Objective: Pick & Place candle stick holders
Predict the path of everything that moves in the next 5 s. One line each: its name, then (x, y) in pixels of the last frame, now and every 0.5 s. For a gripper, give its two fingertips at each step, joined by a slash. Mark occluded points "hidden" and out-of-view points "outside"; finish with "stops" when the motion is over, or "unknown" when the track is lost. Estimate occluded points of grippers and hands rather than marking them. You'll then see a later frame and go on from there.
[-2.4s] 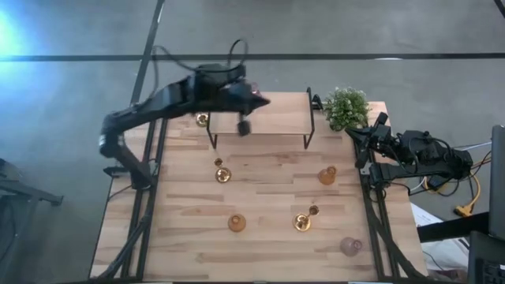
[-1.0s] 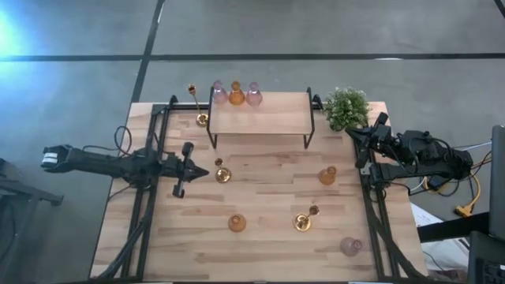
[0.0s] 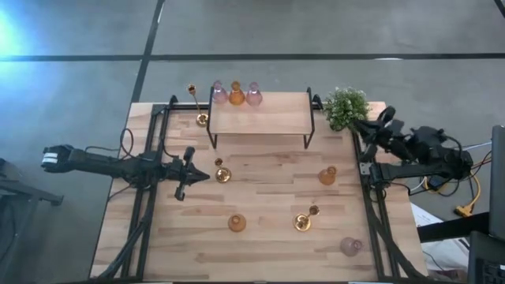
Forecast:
robot's right gripper: (351, 120)/(351, 119) (341, 152)/(341, 152) (340, 172)/(341, 169) (337, 187)/(339, 181) (335, 189)/(338, 183) (328, 184)/(333, 178) (321, 179)/(327, 170) (316, 179)/(321, 171) (316, 178)/(319, 173) (319, 177)/(323, 170) (327, 178)/(332, 170)

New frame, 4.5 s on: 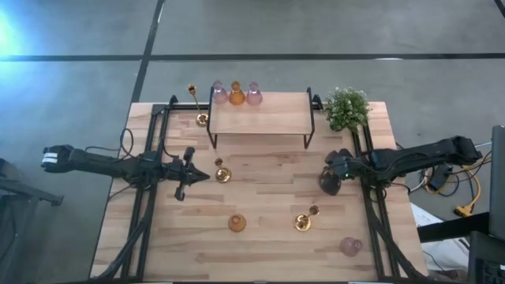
amber glass vase: (326, 179) (327, 179) (328, 179) (326, 180) (325, 180) (324, 176) (317, 166) (303, 146) (288, 123) (274, 100) (274, 98)
robot's right gripper: (319, 177)/(323, 170) (327, 178)/(332, 170) (327, 182)/(331, 174) (324, 182)/(328, 174) (324, 180)/(327, 175) (321, 175)/(323, 170) (315, 167)/(317, 161) (295, 141)/(298, 135) (277, 106)/(281, 101) (271, 99)/(275, 94) (273, 95)/(276, 90)

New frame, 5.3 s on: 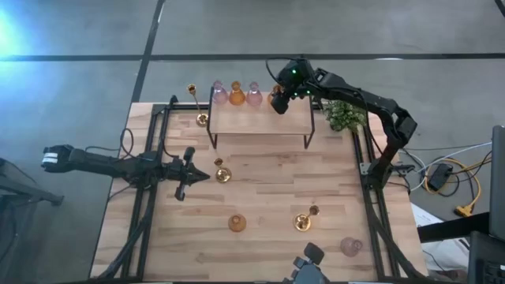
robot's right gripper: (272, 95)/(276, 90) (269, 95)/(272, 90) (269, 93)/(272, 89) (268, 93)/(271, 88) (268, 92)/(272, 87) (265, 93)/(269, 88) (265, 93)/(270, 86) (266, 90)/(272, 82) (282, 69)/(289, 60) (347, 34)/(349, 23) (296, 144)/(296, 144)

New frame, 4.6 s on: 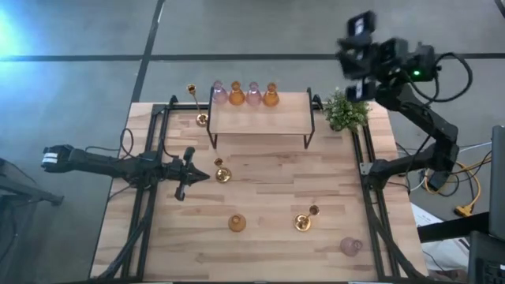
pink glass vase: (350, 246) (350, 246) (350, 246) (350, 246) (350, 246) (350, 246) (350, 246) (350, 244) (346, 233) (340, 215) (329, 203)
robot's right gripper: (340, 52)/(339, 43) (308, 158)/(308, 158) (363, 186)/(363, 186) (371, 223)/(371, 223) (364, 235)/(364, 235) (358, 245)/(358, 245) (359, 249)/(359, 249) (357, 247)/(357, 247) (353, 235)/(353, 235) (344, 220)/(344, 220) (332, 205)/(332, 205)

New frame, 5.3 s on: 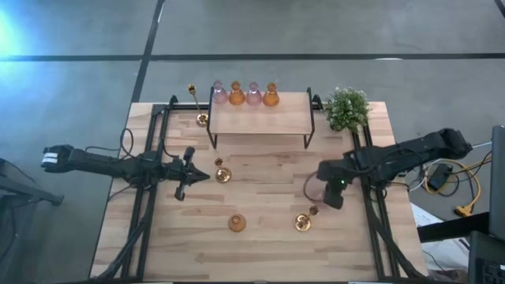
pink glass vase: (321, 196) (306, 185) (303, 183) stops
robot's right gripper: (325, 194)/(325, 194) (309, 182)/(309, 182) (298, 161)/(298, 161) (338, 127)/(338, 127) (335, 147)/(335, 147) (326, 169)/(326, 169) (321, 181)/(321, 181) (320, 185)/(320, 185) (317, 189)/(317, 187) (313, 187)/(315, 178) (309, 187)/(311, 178)

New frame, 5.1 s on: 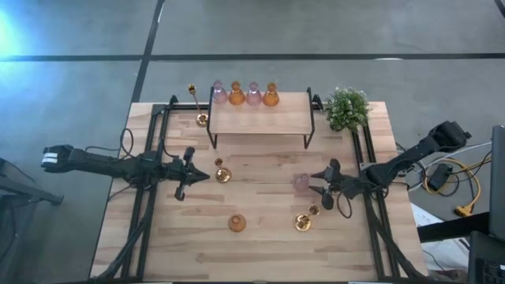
pink glass vase: (301, 182) (301, 182) (300, 183) (299, 184) (298, 184) (297, 182) (296, 174) (297, 143) (293, 102) stops
robot's right gripper: (308, 187)/(310, 177) (302, 186)/(305, 177) (297, 186)/(300, 178) (296, 184)/(297, 179) (296, 184)/(297, 179) (294, 183)/(296, 178) (294, 172)/(295, 167) (295, 140)/(297, 135) (291, 98)/(294, 94) (286, 95)/(289, 91) (287, 96)/(290, 92)

